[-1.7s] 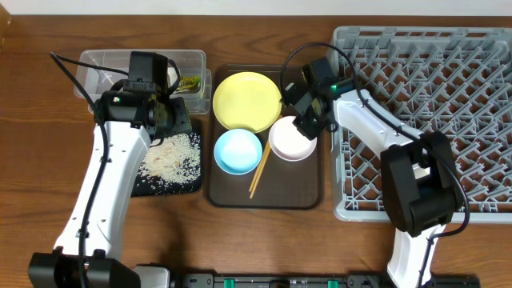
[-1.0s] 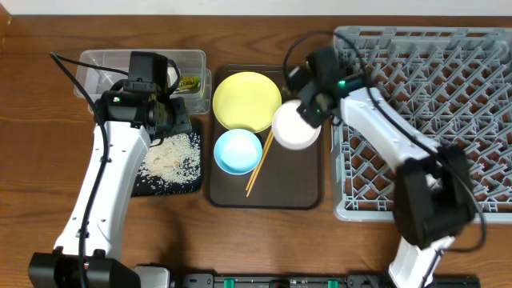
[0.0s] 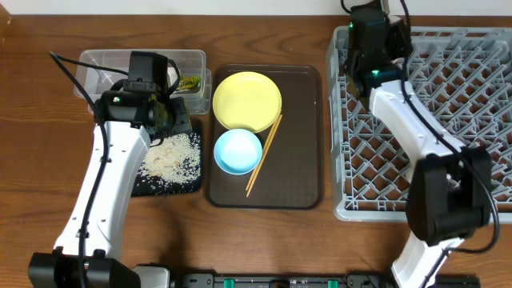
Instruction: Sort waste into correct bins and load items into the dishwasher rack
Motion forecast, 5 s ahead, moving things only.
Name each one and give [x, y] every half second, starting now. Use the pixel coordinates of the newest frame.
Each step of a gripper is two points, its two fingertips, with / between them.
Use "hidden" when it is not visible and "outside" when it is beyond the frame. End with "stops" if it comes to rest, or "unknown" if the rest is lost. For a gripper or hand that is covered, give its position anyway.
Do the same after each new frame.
pink bowl: [382, 36] [384, 42] [371, 52] [365, 61] hidden [356, 81] stops
light blue bowl: [238, 151] [238, 151] [238, 151] [238, 151] [238, 151] [238, 151] [238, 151] [238, 151] [243, 155] [259, 123] [345, 50]
wooden chopstick: [265, 156] [265, 156] [265, 156] [265, 156] [265, 156] [265, 156] [265, 156] [265, 156] [274, 159] [300, 165] [302, 164]
robot's left gripper: [163, 126]/[183, 120] [163, 126]/[183, 120] [162, 127]/[183, 121] [162, 127]/[183, 122] [162, 128]/[183, 123] [162, 128]/[183, 123] [118, 144]/[144, 129] [114, 145]/[139, 130] stops
robot's right gripper: [406, 29]/[406, 29] [403, 37]/[403, 37] [374, 48]/[382, 43] [362, 62]/[384, 51] [347, 49]/[377, 35] [287, 77]/[311, 61] [248, 121]/[266, 107] [245, 148]/[258, 140] [260, 144]/[260, 144] [282, 105]/[282, 105] [412, 30]/[412, 30]

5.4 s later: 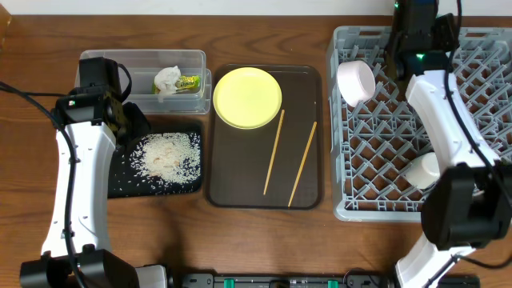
light blue bowl: hidden hidden [425, 48] [416, 49] hidden [396, 66] stops
wooden chopstick: [302, 164] [302, 164] [302, 164] [302, 164] [302, 164] [302, 164] [302, 164] [300, 164] [297, 163] [300, 161] [332, 144]
robot's right gripper: [454, 28]/[454, 28] [448, 33]/[448, 33] [440, 40]/[440, 40] [411, 67]/[426, 63] [380, 53]/[409, 49] [295, 92]/[317, 86] [286, 152]/[308, 150] [286, 171]/[307, 169] [294, 171]/[297, 170] [297, 170]/[297, 170] [328, 137]/[328, 137]

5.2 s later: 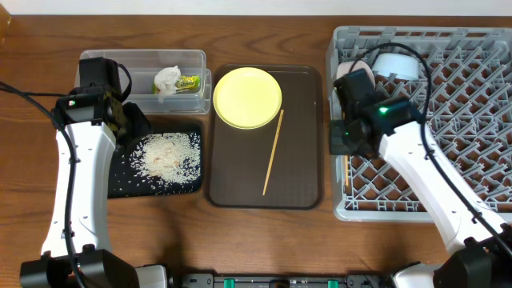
wooden chopstick: [346, 138] [351, 148] [349, 160] stops
wooden chopstick: [273, 152] [273, 152] [273, 152] [273, 152] [273, 152] [273, 152] [285, 154] [298, 145] [342, 135] [351, 145] [350, 155]
robot's right gripper: [346, 144]/[346, 144] [351, 156]/[351, 156] [346, 152]/[361, 153] [319, 117]/[336, 116] [276, 146]/[292, 143] [268, 147]/[283, 144] [285, 153]/[285, 153] [298, 140]/[298, 140] [345, 129]/[345, 129] [352, 147]/[352, 147] [342, 147]/[361, 147]

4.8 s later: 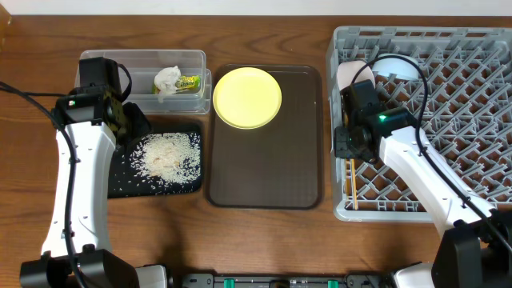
yellow plate: [247, 98] [247, 98] [247, 98] [246, 98] [248, 105] [294, 106] [352, 105] [397, 107] [391, 124] [381, 122] [381, 123]
robot's left gripper: [114, 146]/[140, 130] [114, 146]/[140, 130] [114, 146]/[140, 130] [114, 146]/[140, 130] [114, 146]/[140, 130] [114, 146]/[140, 130] [114, 146]/[140, 130] [114, 146]/[140, 130] [114, 146]/[140, 130] [114, 147]/[140, 130] [131, 129]/[158, 117]
robot's right gripper: [343, 147]/[357, 147] [332, 116]/[352, 115] [282, 91]/[303, 87] [267, 98]/[282, 96] [279, 103]/[281, 103] [287, 98]/[287, 98] [371, 78]/[371, 78] [451, 93]/[451, 93] [423, 99]/[423, 99] [377, 96]/[408, 89] [382, 71]/[427, 74]

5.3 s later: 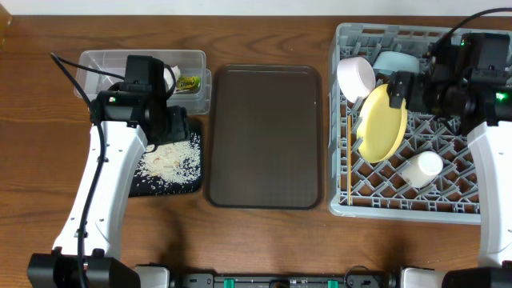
robot's left gripper: [153, 137]/[182, 131] [147, 152]/[178, 147] [146, 176]/[176, 168] stops
robot's right gripper: [388, 89]/[430, 95] [375, 120]/[417, 125] [378, 153]/[421, 158] [383, 154]/[426, 161] [383, 154]/[427, 161] [390, 158]/[436, 163] [386, 160]/[432, 163] [375, 163]/[421, 161] [369, 166]/[414, 160] stops

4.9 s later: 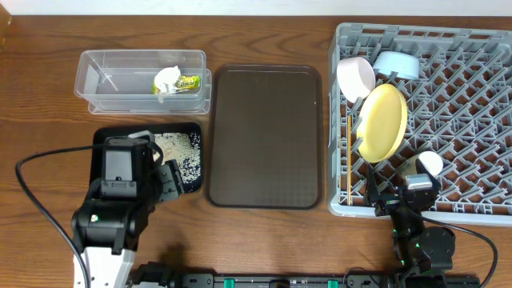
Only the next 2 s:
robot's left gripper: [147, 178]/[176, 171] [142, 173]/[171, 166] [143, 164]/[172, 161] [146, 164]/[176, 163] [148, 165]/[177, 163]

